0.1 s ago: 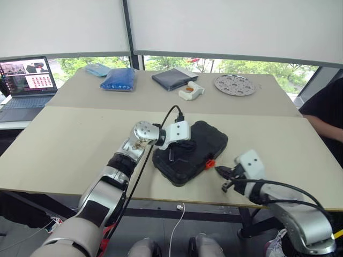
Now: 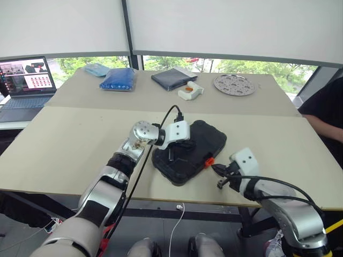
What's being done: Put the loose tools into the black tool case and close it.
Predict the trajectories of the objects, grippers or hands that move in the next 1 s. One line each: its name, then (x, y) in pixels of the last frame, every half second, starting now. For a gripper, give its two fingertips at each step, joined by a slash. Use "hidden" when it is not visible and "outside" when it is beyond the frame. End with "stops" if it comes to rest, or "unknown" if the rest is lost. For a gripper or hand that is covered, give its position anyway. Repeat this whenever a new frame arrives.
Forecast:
right gripper: (212, 167)/(212, 165) (208, 162)/(208, 161) (204, 158)/(205, 157)

